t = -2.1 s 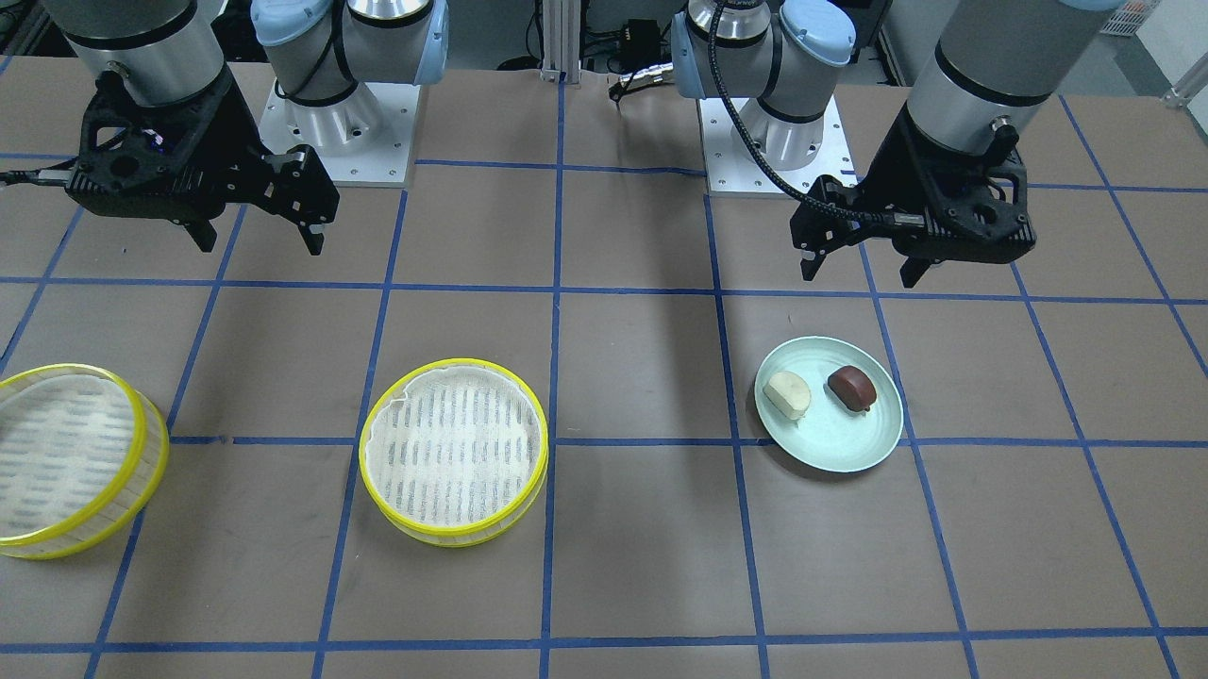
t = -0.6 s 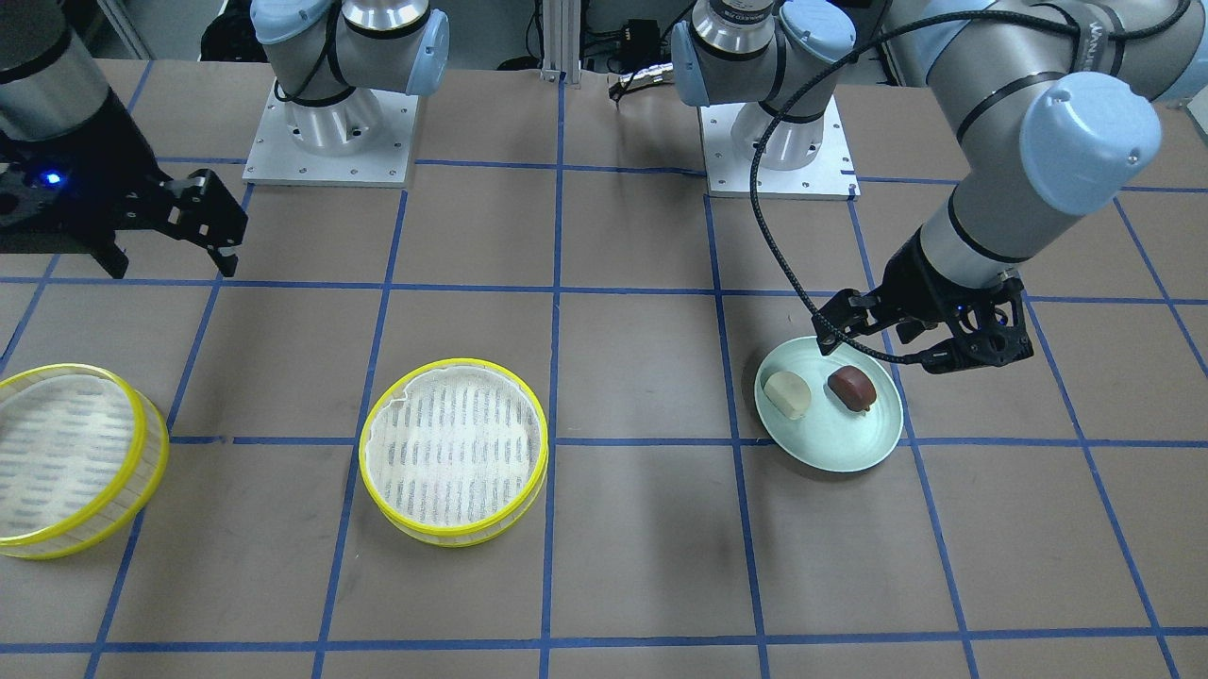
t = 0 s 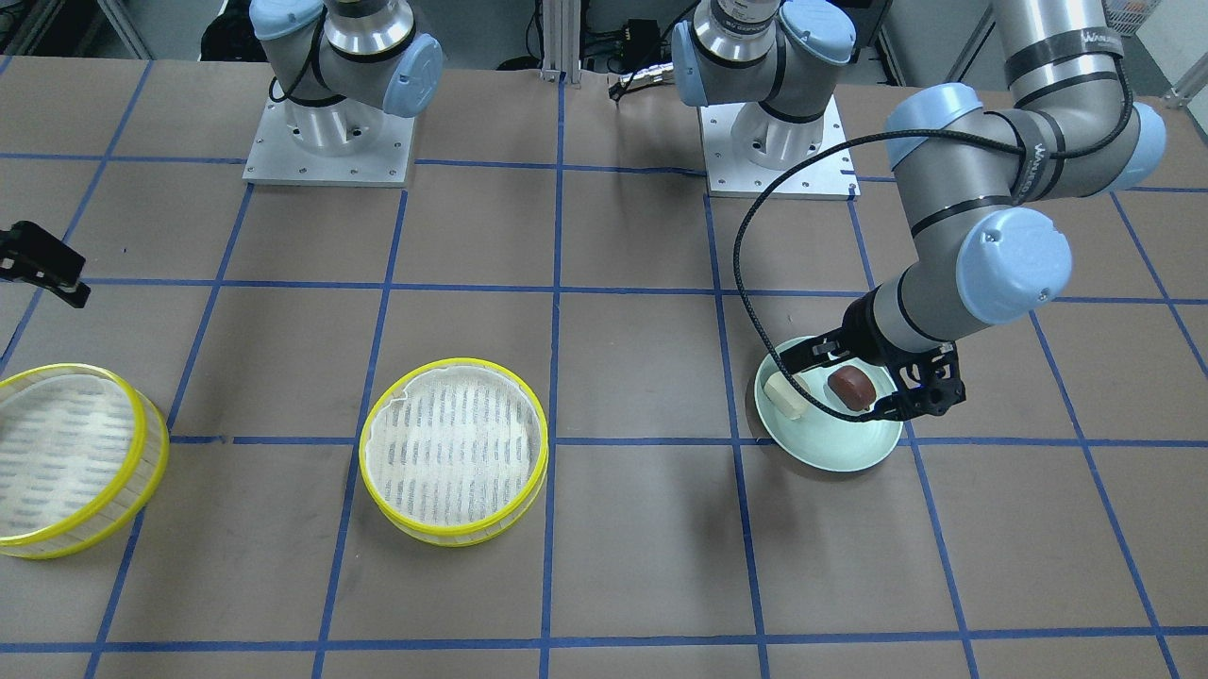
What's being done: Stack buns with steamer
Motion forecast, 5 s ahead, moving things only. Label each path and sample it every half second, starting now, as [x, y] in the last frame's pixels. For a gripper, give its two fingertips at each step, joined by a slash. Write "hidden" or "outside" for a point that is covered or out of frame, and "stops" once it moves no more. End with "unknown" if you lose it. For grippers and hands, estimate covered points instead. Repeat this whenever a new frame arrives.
white bun: [787, 392] [787, 392] [787, 392] [782, 397] [775, 404] [738, 415] [597, 439] hidden hidden hidden [457, 447]
yellow-rimmed steamer tray: [66, 458] [66, 458] [66, 458] [66, 458] [66, 458] [66, 458] [66, 458] [69, 456] [73, 452] [78, 446] [124, 446]
robot's left gripper: [853, 348]/[791, 367] [831, 363]/[773, 384] [819, 378]/[764, 399] [808, 382]/[767, 397] [798, 394]/[791, 396] [747, 414]/[741, 416] [597, 438]/[592, 439] [524, 437]/[519, 437] [529, 434]/[492, 436] [528, 421]/[463, 429] [529, 424]/[460, 430]
robot's right gripper: [84, 296]/outside [11, 329]/outside outside outside outside outside outside outside outside outside outside

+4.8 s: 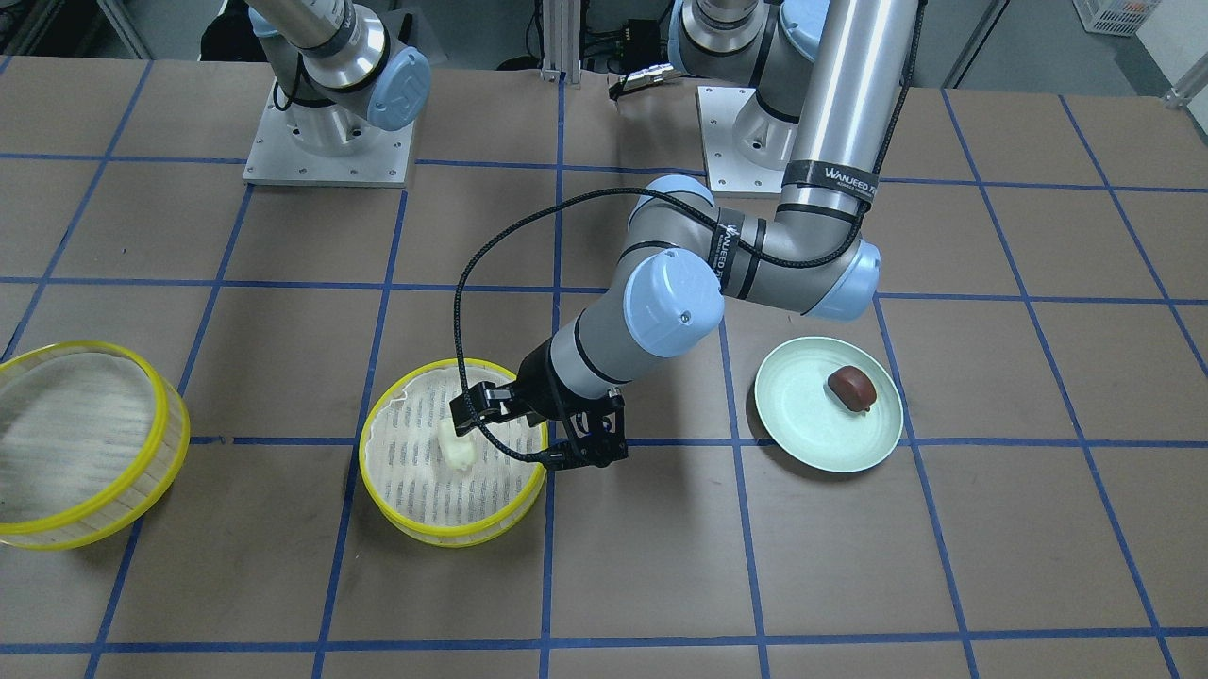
yellow-rimmed steamer tray: [81, 443] [175, 449] [269, 454] [354, 456] [398, 444] [442, 432] stops
robot's left gripper: [525, 420]/[459, 428] [583, 445]/[510, 447] [776, 448]/[702, 455] [886, 434]/[820, 451] [890, 425]/[824, 429] [894, 430]/[828, 414] [894, 433]/[834, 401] [891, 425]/[833, 391] [882, 418]/[825, 385] [868, 411]/[833, 389] [855, 408]/[852, 406]
robot's right gripper: outside [9, 456]/[1, 457] [132, 456]/[124, 456] [269, 452]/[262, 452] [357, 433]/[350, 433] [363, 424]/[356, 424] [356, 422]/[349, 422] [356, 423]/[346, 422] [359, 421]/[346, 420] [369, 401]/[315, 397] [323, 355]/[232, 347]

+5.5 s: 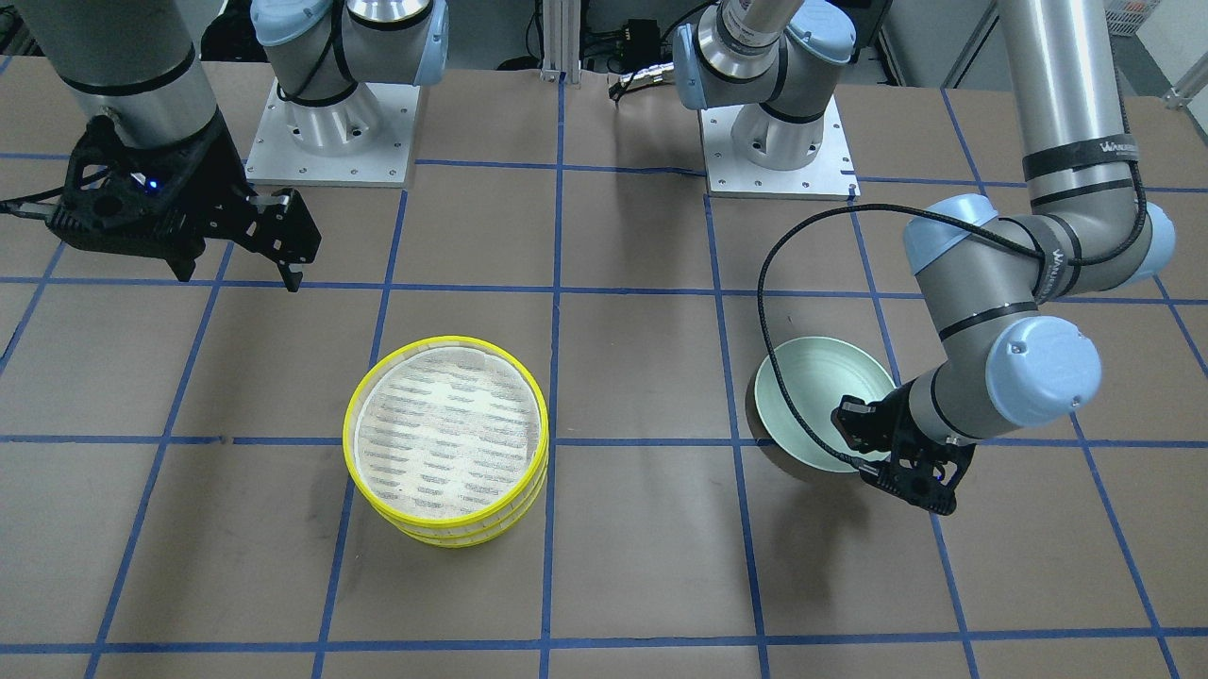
brown bun: hidden hidden [636, 449] [529, 425] [521, 420] [512, 415] stops
robot's left gripper: [859, 442]/[855, 440] [792, 472]/[789, 471] [655, 478]/[652, 478] [538, 440]/[536, 440] [531, 423]/[500, 420] [596, 425]/[521, 417] [800, 412]/[717, 397] [934, 346]/[844, 334] [940, 272]/[849, 262] [907, 254]/[815, 243] [899, 258]/[807, 247]
robot's right gripper: [293, 286]/[194, 277] [296, 272]/[195, 268] [296, 272]/[195, 269] [296, 267]/[194, 263] [296, 266]/[195, 262] [296, 266]/[195, 262] [296, 266]/[195, 262] [296, 266]/[195, 262] [313, 262]/[215, 259] [312, 245]/[214, 241] [308, 241]/[210, 237]

